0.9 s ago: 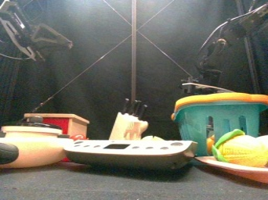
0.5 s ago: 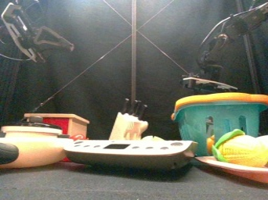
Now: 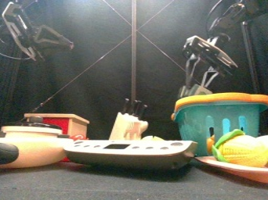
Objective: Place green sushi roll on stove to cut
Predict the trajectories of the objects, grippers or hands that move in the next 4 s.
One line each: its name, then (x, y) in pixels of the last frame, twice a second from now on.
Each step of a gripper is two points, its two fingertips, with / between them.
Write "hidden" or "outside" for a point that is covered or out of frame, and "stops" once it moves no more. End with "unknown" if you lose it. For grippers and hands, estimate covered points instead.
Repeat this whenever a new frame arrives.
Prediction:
green sushi roll: (195, 96) (172, 69) (160, 81) (161, 108) (156, 115) (151, 122) (147, 128) stops
left gripper: (44, 61)/(73, 46) (44, 61)/(73, 47) (43, 63)/(73, 49) (43, 64)/(72, 51) stops
right gripper: (186, 94)/(201, 100) (160, 68)/(176, 76) (144, 82)/(163, 88) (144, 111)/(167, 114) (140, 119)/(163, 121) (136, 126)/(159, 128) (132, 132)/(158, 133) (128, 131)/(163, 134) (127, 131)/(163, 134)

